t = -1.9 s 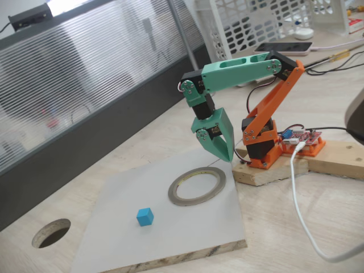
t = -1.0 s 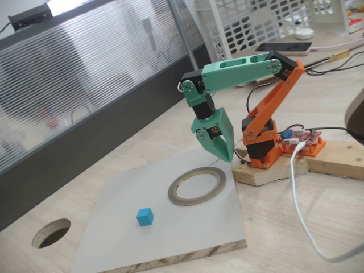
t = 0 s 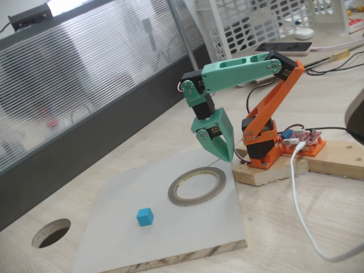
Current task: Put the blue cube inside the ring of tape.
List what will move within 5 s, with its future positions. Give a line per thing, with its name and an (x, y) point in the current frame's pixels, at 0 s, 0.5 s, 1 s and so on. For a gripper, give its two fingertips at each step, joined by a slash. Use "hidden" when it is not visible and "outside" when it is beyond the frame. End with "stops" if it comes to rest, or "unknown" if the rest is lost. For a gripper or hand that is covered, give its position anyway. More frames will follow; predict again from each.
green gripper: (229, 162)/(231, 162) (207, 159)/(209, 159) (183, 173)/(186, 172) (160, 187)/(162, 186) (144, 200)/(146, 199) (123, 207)/(126, 206) (125, 208)/(127, 208) (114, 211)/(132, 206) (111, 209)/(146, 200) (115, 215)/(157, 203) (120, 222)/(160, 207)

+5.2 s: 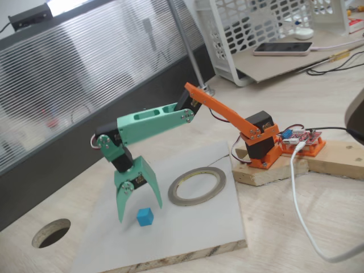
blue cube: (145, 217) (145, 217) (145, 217) (145, 217) (145, 217) (145, 217) (146, 217) (142, 218) (143, 217) (147, 207) (151, 191)
green gripper: (121, 223)/(161, 208) (121, 222)/(161, 208) (123, 224)/(162, 210) (127, 229)/(166, 213) (129, 232)/(168, 215) (129, 232)/(168, 216) (136, 226)/(157, 214) (136, 224)/(150, 218) (138, 223)/(151, 218) (141, 213)/(154, 208) (146, 196)/(158, 192)

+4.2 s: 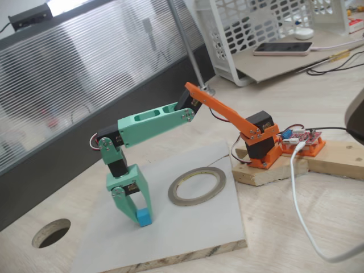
blue cube: (144, 217) (149, 201) (153, 184) (161, 170) (181, 167) (193, 174) (195, 176) (193, 180) stops
green gripper: (138, 223)/(152, 217) (143, 206)/(156, 202) (148, 189)/(160, 186) (156, 174)/(168, 172) (176, 171)/(188, 168) (187, 178)/(201, 174) (189, 181)/(203, 176) (187, 184)/(200, 180) stops

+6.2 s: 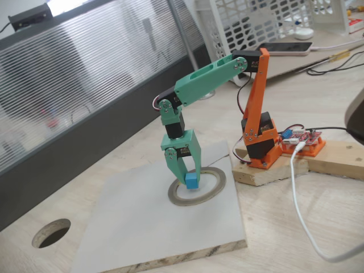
blue cube: (192, 180) (192, 180) (192, 180) (192, 181) (192, 186) stops
green gripper: (185, 184)/(199, 181) (185, 184)/(199, 181) (186, 184)/(199, 181) (184, 184)/(200, 180) (176, 184)/(201, 180) (171, 184)/(202, 180) (166, 175)/(196, 170) (175, 169)/(205, 160) (196, 162)/(210, 158) (215, 158)/(218, 157) (229, 159)/(232, 159)

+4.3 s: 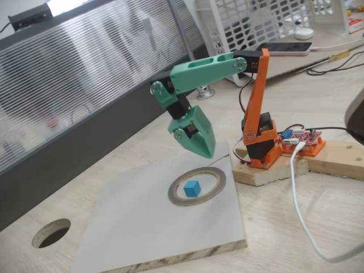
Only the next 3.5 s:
green gripper: (210, 158)/(212, 157) (224, 159)/(226, 158) (238, 160)/(241, 159) stops

